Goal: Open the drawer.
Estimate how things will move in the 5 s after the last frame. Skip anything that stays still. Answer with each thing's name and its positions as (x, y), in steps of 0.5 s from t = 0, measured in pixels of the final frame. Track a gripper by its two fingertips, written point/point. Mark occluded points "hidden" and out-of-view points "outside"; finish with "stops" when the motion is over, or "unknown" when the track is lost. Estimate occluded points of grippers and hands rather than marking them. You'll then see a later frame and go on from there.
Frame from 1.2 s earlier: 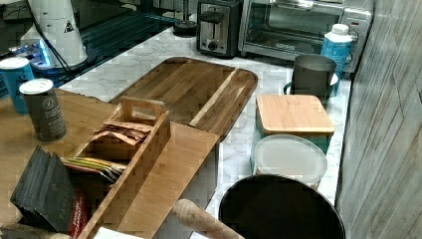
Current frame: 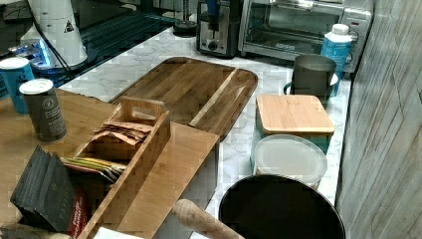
wooden drawer with black handle: (113, 149) (113, 149) (113, 149) (113, 149) (113, 149) (113, 149) (114, 148) (116, 146) (118, 144) (125, 136) (132, 129)
black robot gripper: (214, 31)/(233, 22) (190, 63)/(211, 52) (178, 78)/(203, 67) (167, 93)/(194, 81) (159, 106)/(186, 92) (153, 118)/(180, 105) (150, 128)/(181, 116) (145, 128)/(175, 116) (140, 127)/(170, 116) (147, 117)/(176, 106) (154, 108)/(183, 97)

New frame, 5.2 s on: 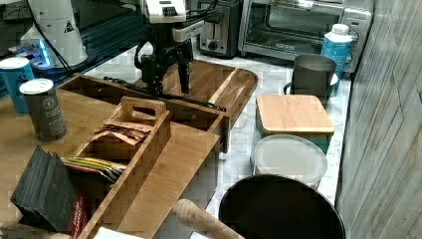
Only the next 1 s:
wooden drawer with black handle: (134, 125) (150, 109) (159, 100)
black robot gripper: (157, 104)/(185, 93) (173, 92)/(197, 83) (181, 85)/(204, 76)

